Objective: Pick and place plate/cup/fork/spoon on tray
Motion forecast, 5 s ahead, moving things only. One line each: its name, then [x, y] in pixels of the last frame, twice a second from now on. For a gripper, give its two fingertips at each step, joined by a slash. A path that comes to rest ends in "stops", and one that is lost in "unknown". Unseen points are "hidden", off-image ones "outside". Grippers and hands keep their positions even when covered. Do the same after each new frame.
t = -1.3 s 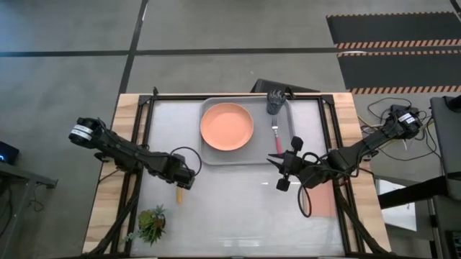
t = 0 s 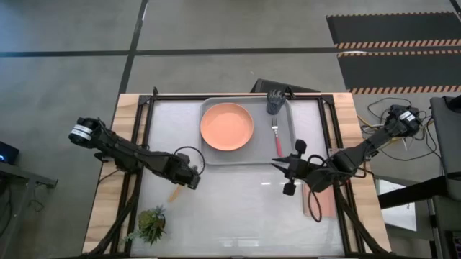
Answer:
spoon with yellow handle: [182, 183] [182, 184] [182, 184] [182, 184] [184, 184] [189, 180] [206, 177] [224, 170] [234, 156] [239, 149] [240, 148]
left gripper: [180, 181]/[185, 184] [180, 180]/[186, 185] [180, 180]/[186, 186] [179, 181]/[187, 186] [183, 181]/[186, 184] [189, 178]/[192, 181] [208, 173]/[210, 176] [228, 168]/[228, 170] [237, 154]/[238, 156] [242, 147]/[242, 149] [243, 146]/[243, 148]
right gripper: [272, 158]/[271, 163] [272, 160]/[272, 165] [273, 162]/[272, 166] [274, 163]/[273, 168] [274, 163]/[273, 168] [274, 163]/[273, 168] [274, 163]/[273, 168] [273, 163]/[272, 168] [261, 156]/[257, 167] [249, 151]/[244, 164] [245, 147]/[239, 159]

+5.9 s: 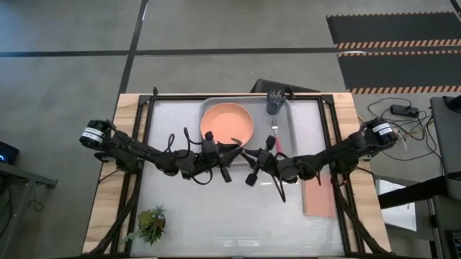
spoon with yellow handle: [243, 149] [248, 147] [252, 157] [257, 168] [248, 171] [246, 168] [245, 165] [241, 157] [241, 153] stops
left gripper: [241, 145]/[243, 149] [239, 149]/[243, 157] [239, 153]/[241, 164] [238, 157]/[238, 171] [241, 158]/[241, 172] [241, 156]/[241, 164] [241, 153]/[241, 157] [238, 144]/[239, 147] [238, 139]/[239, 142] stops
right gripper: [243, 149]/[241, 153] [249, 150]/[246, 153] [252, 160]/[250, 163] [254, 170]/[254, 173] [246, 173]/[246, 177] [245, 169]/[245, 175] [244, 166]/[244, 172] [246, 153]/[243, 163] [247, 147]/[243, 158] [244, 145]/[239, 155] [242, 146]/[239, 152]

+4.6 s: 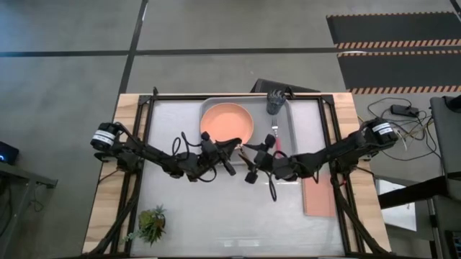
spoon with yellow handle: [243, 152] [243, 151] [243, 151] [243, 150] [243, 150] [251, 143] [263, 131] [262, 134] [261, 138] stops
left gripper: [240, 138]/[241, 141] [240, 138]/[241, 140] [239, 137]/[241, 140] [239, 136]/[240, 139] [239, 137]/[240, 140] [231, 133]/[234, 138] [217, 125]/[224, 134] [206, 126]/[212, 135] [195, 127]/[200, 136] [191, 127]/[195, 137] [191, 127]/[195, 137]
right gripper: [243, 145]/[238, 154] [241, 146]/[239, 151] [242, 146]/[239, 152] [243, 146]/[240, 152] [242, 147]/[241, 151] [249, 141]/[250, 143] [260, 129]/[264, 129] [259, 132]/[264, 132] [259, 136]/[263, 136] stops

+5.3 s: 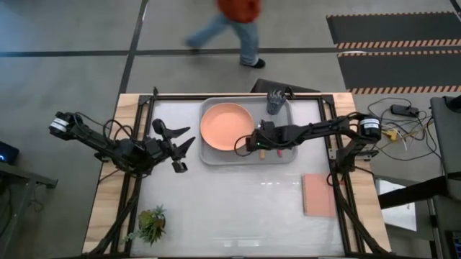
left gripper: [191, 127]/[195, 137] [191, 127]/[195, 137] [191, 127]/[195, 137] [192, 128]/[196, 137] [197, 135]/[202, 145] [200, 149]/[203, 156] [203, 162]/[204, 166] [201, 169]/[200, 171] [189, 165]/[188, 168] [181, 164]/[181, 166] [179, 164]/[178, 166]
right gripper: [258, 140]/[267, 140] [258, 143]/[267, 144] [258, 143]/[267, 144] [254, 144]/[260, 147] [246, 151]/[245, 153] [253, 153]/[252, 155] [261, 156]/[260, 158] [268, 156]/[268, 158] [276, 156]/[276, 157] [284, 155]/[285, 157] [289, 156]/[290, 158]

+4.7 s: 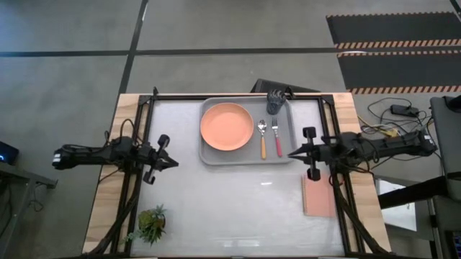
left gripper: [179, 163]/[178, 165] [179, 164]/[178, 166] [179, 164]/[179, 166] [181, 165]/[180, 167] [183, 166]/[182, 168] [184, 167]/[184, 169] [185, 168]/[185, 170] [186, 169]/[186, 171] stops

